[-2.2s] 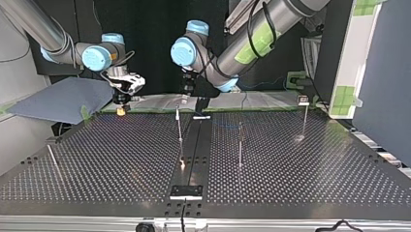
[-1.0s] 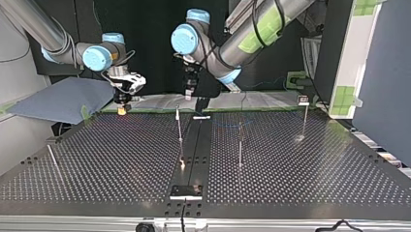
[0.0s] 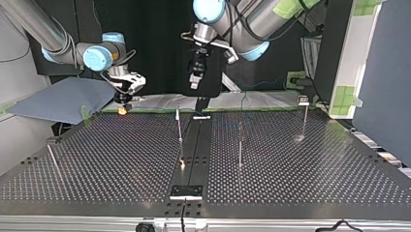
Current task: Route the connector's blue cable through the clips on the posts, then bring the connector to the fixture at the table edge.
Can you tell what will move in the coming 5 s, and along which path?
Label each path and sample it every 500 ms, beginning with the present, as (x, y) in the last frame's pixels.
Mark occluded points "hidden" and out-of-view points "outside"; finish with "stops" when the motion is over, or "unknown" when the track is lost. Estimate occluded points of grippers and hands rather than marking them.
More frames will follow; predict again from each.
small dark connector: (127, 108) (128, 107) (127, 106) (127, 106) (121, 110) (101, 120) (77, 129) (58, 127) (52, 124) (51, 126) (53, 128)
thin blue cable: (213, 121) (213, 120) (212, 119) (211, 119) (208, 117) (199, 114) (188, 112) (179, 112) stops
robot's left gripper: (194, 84) (204, 76) (214, 65) (219, 57) (228, 50) (236, 46) stops
robot's right gripper: (125, 109) (126, 108) (125, 108) (124, 107) (119, 111) (103, 121) (78, 131) (48, 130) (53, 122) (47, 127) (49, 129)

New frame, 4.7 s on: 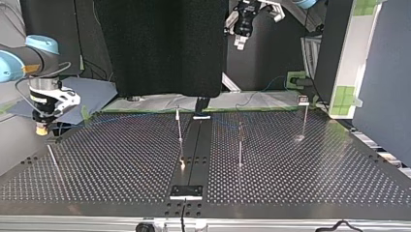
small dark connector: (49, 128) (57, 128) (57, 130) (53, 132) (55, 131) (54, 131) (54, 134) (55, 134) (55, 135) stops
robot's right gripper: (46, 128) (54, 129) (54, 131) (50, 133) (52, 133) (51, 132) (51, 135) (50, 135) (52, 136) (53, 136) (56, 135)

